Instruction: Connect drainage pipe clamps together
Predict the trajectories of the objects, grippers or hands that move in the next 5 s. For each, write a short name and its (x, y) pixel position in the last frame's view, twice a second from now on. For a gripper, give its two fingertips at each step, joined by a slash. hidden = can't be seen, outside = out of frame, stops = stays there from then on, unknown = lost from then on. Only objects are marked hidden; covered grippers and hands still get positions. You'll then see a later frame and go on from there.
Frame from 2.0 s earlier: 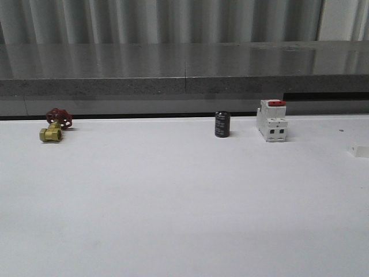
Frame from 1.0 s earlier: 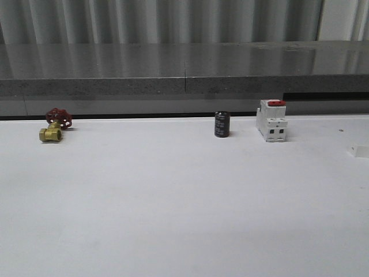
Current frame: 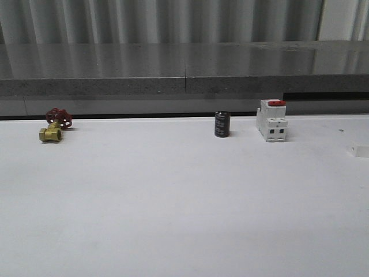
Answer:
white half-ring pipe clamp: hidden hidden hidden hidden hidden hidden hidden (69, 125) (111, 150) (125, 160) (123, 163)
robot's left gripper: outside outside outside outside outside outside outside outside (93, 155)/(102, 155) (105, 164)/(114, 164) (103, 163)/(112, 163)

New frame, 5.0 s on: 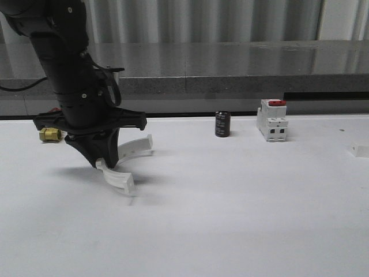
white half-ring pipe clamp: (123, 163) (123, 167) (125, 172) stops
robot's left gripper: (103, 163)/(112, 163) (103, 170)/(112, 170) (94, 169)/(124, 169) (72, 93)/(105, 92) outside outside outside outside stops

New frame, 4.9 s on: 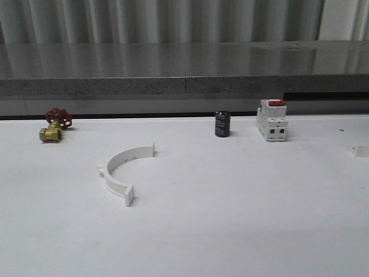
white half-ring pipe clamp: (361, 151) (361, 151) (361, 151) (361, 151) (312, 147) (249, 142) (201, 156) (168, 170) (165, 171) stops
robot's right gripper: outside outside outside outside (329, 151)/(343, 153) (261, 141)/(275, 142) (209, 155)/(222, 155) (183, 167)/(196, 168) (181, 169)/(194, 170) (181, 170)/(193, 172) (181, 172)/(194, 174)

